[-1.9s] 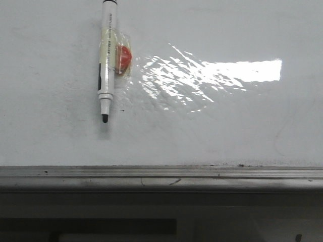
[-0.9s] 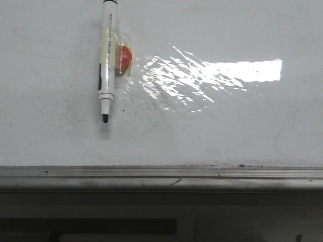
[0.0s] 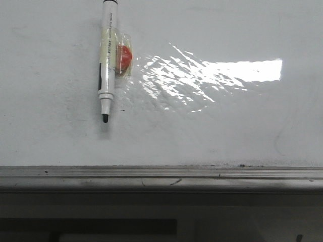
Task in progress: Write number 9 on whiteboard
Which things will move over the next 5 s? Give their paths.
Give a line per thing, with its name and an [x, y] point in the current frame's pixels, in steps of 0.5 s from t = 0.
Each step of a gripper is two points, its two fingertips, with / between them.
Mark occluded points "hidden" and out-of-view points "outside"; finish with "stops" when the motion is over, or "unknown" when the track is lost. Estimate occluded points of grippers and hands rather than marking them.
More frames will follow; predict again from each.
white marker with taped red magnet: [110, 60] [110, 60] [110, 60] [109, 60] [106, 63] [134, 77] [155, 84] [154, 86] [225, 72] hidden [257, 0]
left gripper: outside outside outside [96, 69]/[65, 80] [112, 95]/[98, 99] [111, 130]/[105, 116] [112, 154]/[111, 126] [111, 156]/[110, 128] [77, 34]/[56, 26] outside outside
right gripper: outside outside outside outside outside outside [223, 35]/[210, 31] [124, 68]/[145, 60] [199, 38]/[222, 28] outside outside

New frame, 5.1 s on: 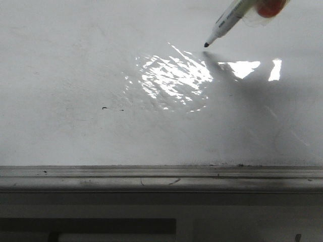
white marker with taped red magnet: [257, 0] [242, 21] [260, 17] [300, 96] [270, 3] [182, 53] [159, 34] [151, 68] [140, 96] [133, 72] [128, 53]
left gripper: outside outside outside outside outside [63, 73]/[72, 43] [150, 92]/[133, 69] [144, 128]/[127, 101] [132, 153]/[116, 129] [136, 108]/[119, 101] [141, 72]/[123, 78]
right gripper: outside [241, 3]/[255, 0] [259, 1]/[273, 0] [289, 75]/[304, 68] outside [159, 25]/[184, 15] outside outside outside outside outside

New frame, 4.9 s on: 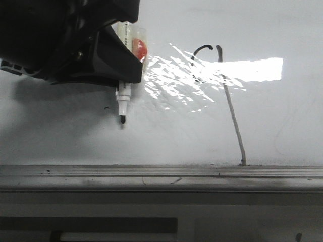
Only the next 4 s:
white marker with taped red magnet: [128, 52] [132, 54] [129, 60] [130, 60] [130, 60] [131, 60] [131, 60] [130, 60] [128, 60]
left gripper: [140, 73]/[122, 78] [147, 72]/[126, 80] [133, 43]/[83, 64] outside outside outside outside outside outside

